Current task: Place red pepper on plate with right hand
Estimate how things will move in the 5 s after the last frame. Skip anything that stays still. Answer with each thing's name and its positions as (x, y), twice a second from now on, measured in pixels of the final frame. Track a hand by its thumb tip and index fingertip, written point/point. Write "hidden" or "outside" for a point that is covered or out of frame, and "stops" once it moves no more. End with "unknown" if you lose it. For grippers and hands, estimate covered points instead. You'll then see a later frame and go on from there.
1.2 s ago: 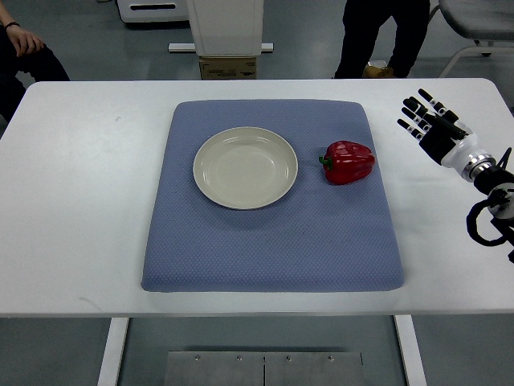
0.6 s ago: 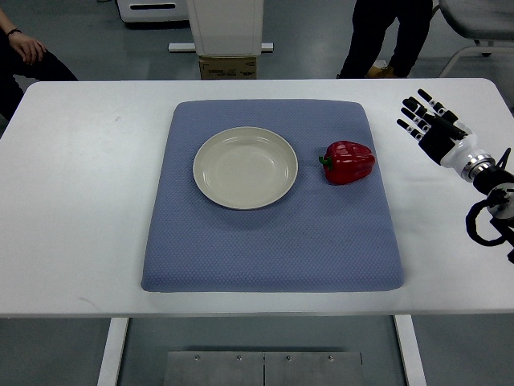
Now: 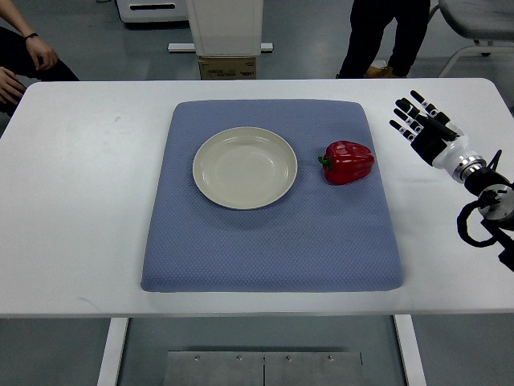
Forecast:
red bell pepper: (348, 162) (348, 162) (348, 162) (348, 162) (348, 162) (348, 162) (347, 162) (347, 162) (339, 157) (293, 140) (277, 136)
right robot hand: (404, 101)/(412, 92) (422, 95)/(429, 78) (440, 90)/(445, 63) (444, 95)/(446, 55) (395, 127)/(382, 80) (353, 159)/(325, 108) (351, 176)/(318, 132) (353, 180)/(322, 142) (343, 176)/(319, 144) (297, 159)/(273, 125) (279, 155)/(259, 120)
human hand with wristband on the right: (37, 68)/(43, 69) (57, 67)/(64, 68) (78, 66)/(85, 66) (97, 66)/(104, 66) (98, 72)/(105, 73) (100, 76)/(106, 78) (101, 74)/(107, 78) (98, 74)/(106, 78) (96, 74)/(104, 79) (89, 72)/(98, 76) (86, 71)/(95, 75)
human hand on the left: (16, 77)/(25, 89) (33, 79)/(42, 86) (51, 80)/(59, 82) (63, 82)/(70, 80) outside outside outside outside outside outside outside

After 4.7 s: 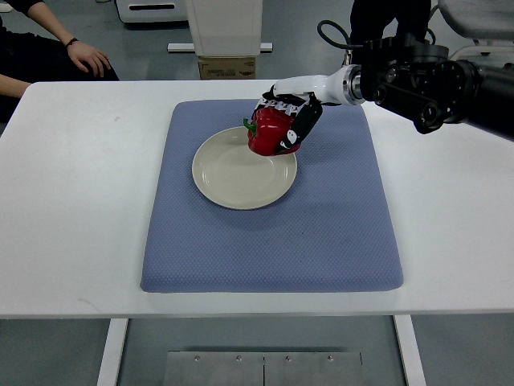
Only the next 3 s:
red bell pepper: (272, 132) (281, 140) (275, 149) (271, 164) stops
right robot hand: (276, 151)/(252, 117) (282, 157)/(264, 122) (280, 170)/(261, 121) (279, 178)/(257, 118) (297, 112)/(297, 52) (383, 74)/(411, 32) (461, 100)/(468, 64)
human hand with wristband on the right: (87, 72)/(96, 76) (86, 70)/(95, 75) (86, 69)/(95, 74) (86, 69)/(96, 74) (88, 72)/(98, 77) (95, 80)/(106, 82) (97, 80)/(110, 82)

